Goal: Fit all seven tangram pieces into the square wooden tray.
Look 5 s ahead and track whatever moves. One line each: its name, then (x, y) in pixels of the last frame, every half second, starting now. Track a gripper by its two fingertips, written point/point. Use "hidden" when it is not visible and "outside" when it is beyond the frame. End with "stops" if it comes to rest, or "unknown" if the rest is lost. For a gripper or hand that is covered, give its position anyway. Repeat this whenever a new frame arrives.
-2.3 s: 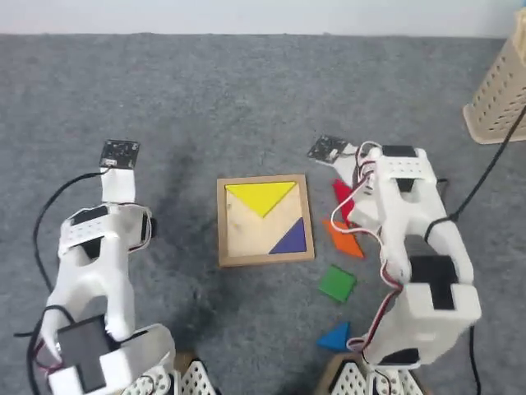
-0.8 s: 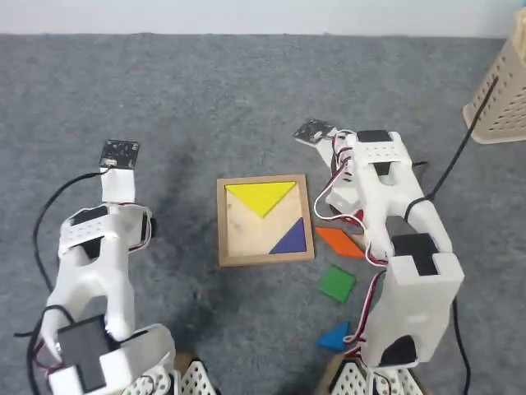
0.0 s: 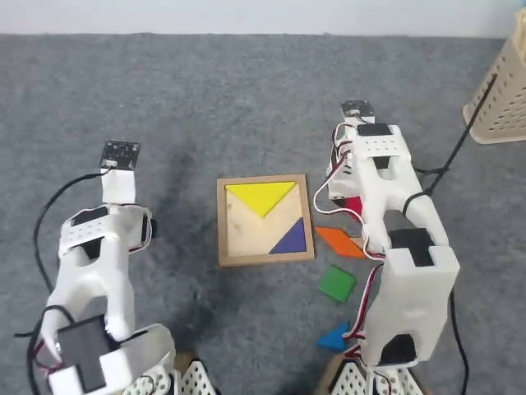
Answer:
red large triangle: (351, 200) (341, 196) (340, 191) (339, 186) (328, 178) (302, 167) (298, 162) (294, 165) (289, 175) (280, 182) (270, 190)
yellow large triangle: (261, 196) (261, 196) (261, 196) (261, 196) (261, 196) (261, 196) (261, 196) (261, 197) (259, 199) (257, 204) (255, 211)
right gripper: (343, 202)/(368, 198) (333, 199)/(355, 195) (333, 195)/(354, 189) (332, 191)/(352, 183) (321, 188)/(335, 176) (293, 188)/(293, 166) (295, 174)/(306, 157) (295, 171)/(311, 158) (291, 180)/(308, 167) (285, 191)/(302, 178) (279, 212)/(297, 196)

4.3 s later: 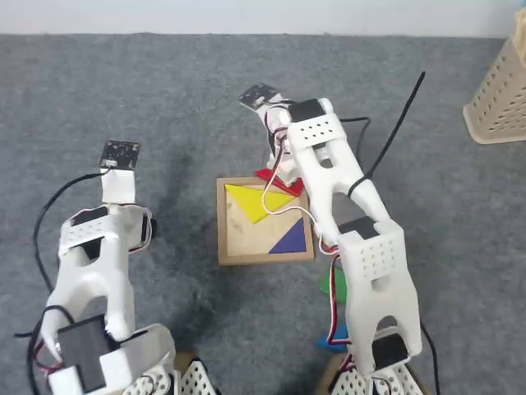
red large triangle: (284, 179) (274, 187) (268, 192) (268, 192) (268, 191) (267, 190) (265, 190) (264, 189) (261, 185) (259, 175) (265, 170)
yellow large triangle: (258, 202) (256, 208) stops
right gripper: (287, 183)/(304, 170) (281, 204)/(299, 188) (279, 202)/(298, 188) (272, 190)/(293, 179) (267, 179)/(290, 179) (263, 180)/(287, 179) (259, 180)/(284, 178) (255, 180)/(281, 178) (254, 184)/(277, 180) (253, 175)/(275, 172) (258, 161)/(281, 157)

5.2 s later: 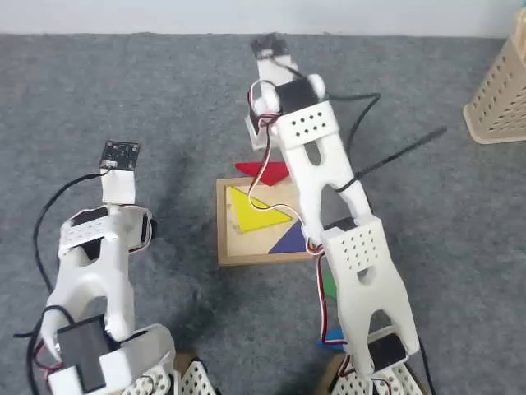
red large triangle: (270, 170) (270, 170) (270, 170) (271, 165) (274, 155) (274, 154) (274, 154) (274, 154) (274, 154) (277, 154) (281, 155)
yellow large triangle: (255, 212) (255, 212) (255, 212) (258, 204) (265, 187) (268, 185) (271, 183) (275, 180) stops
purple medium triangle: (293, 240) (293, 240) (293, 240) (295, 234) (301, 221) stops
square wooden tray: (265, 220) (265, 220) (265, 220) (268, 214) (274, 202) stops
right gripper: (261, 156)/(284, 151) (245, 181)/(266, 171) (250, 210)/(270, 198) (261, 222)/(279, 210) (269, 203)/(286, 195) (265, 202)/(282, 194) (266, 196)/(284, 187) (276, 185)/(293, 171) (284, 190)/(291, 164) (285, 184)/(287, 156) (285, 179)/(287, 153)

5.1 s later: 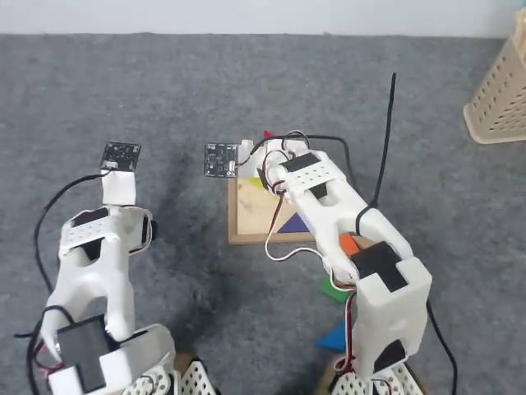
red large triangle: (283, 155) (283, 155) (283, 155) (281, 155) (277, 163) (274, 161) (273, 161) (264, 188) (262, 206) (263, 212) (252, 216)
yellow large triangle: (275, 179) (275, 179) (275, 179) (273, 182) (271, 183) (269, 187) (268, 188) (268, 188) (268, 188) (267, 189) (264, 192)
purple medium triangle: (301, 221) (301, 221) (301, 221) (296, 226) (294, 227) (294, 227) (294, 227) (294, 227) (294, 227) (292, 229) (282, 236)
square wooden tray: (274, 202) (274, 202) (274, 202) (270, 204) (269, 204) (269, 204) (269, 204) (269, 204) (269, 204) (267, 205) (261, 209)
right gripper: (285, 178)/(287, 153) (306, 165)/(317, 147) (315, 162)/(330, 149) (307, 170)/(316, 159) (293, 186)/(300, 178) (283, 180)/(289, 171) (279, 176)/(285, 168) (270, 202)/(278, 194) (281, 211)/(289, 202) (294, 210)/(302, 202) (281, 225)/(288, 217)

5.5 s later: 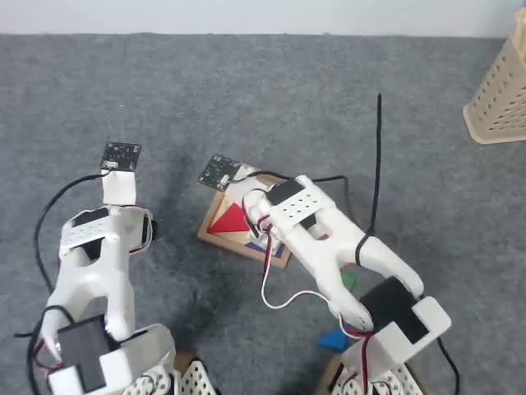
red large triangle: (241, 221) (242, 219) (242, 219) (242, 219) (244, 219) (274, 220) (283, 216) (281, 219) stops
yellow large triangle: (261, 195) (261, 195) (263, 191) (265, 188) (266, 187) (277, 185) (278, 182) (280, 184) (284, 187) stops
purple medium triangle: (273, 242) (273, 242) (273, 242) (273, 242) (274, 242) (310, 231) (321, 222) (319, 227) (317, 233) stops
square wooden tray: (256, 213) (256, 213) (256, 213) (256, 213) (257, 213) (282, 212) (289, 207) (288, 210) (288, 214) stops
orange parallelogram: (342, 242) (342, 242) (342, 242) (342, 242) (342, 242) (348, 238) (352, 236) stops
right gripper: (269, 239)/(275, 232) (279, 211)/(286, 205) (285, 210)/(292, 206) (290, 209)/(298, 206) (292, 211)/(300, 209) (314, 193)/(322, 190) (306, 190)/(314, 186) (299, 200)/(307, 195) (302, 214)/(310, 209) (283, 217)/(289, 211) (265, 223)/(272, 217)

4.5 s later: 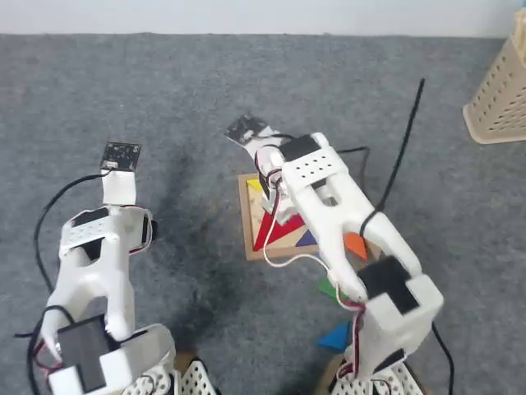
red large triangle: (279, 222) (279, 222) (280, 223) (280, 223) (280, 224) (276, 224) (270, 222) (260, 221) (253, 220) stops
purple medium triangle: (317, 233) (317, 233) (317, 233) (317, 233) (317, 233) (313, 237) (301, 242) (287, 245) (277, 246) stops
square wooden tray: (288, 214) (288, 214) (288, 214) (288, 214) (288, 214) (286, 213) (283, 213) (277, 213) (272, 212) stops
right gripper: (283, 217)/(289, 211) (265, 223)/(272, 217) (280, 212)/(287, 206) (291, 214)/(298, 207) (301, 223)/(306, 216) (303, 225)/(309, 218) (297, 229)/(304, 223) (279, 245)/(286, 238) (265, 254)/(271, 247) (263, 249)/(270, 242) (264, 242)/(271, 234)

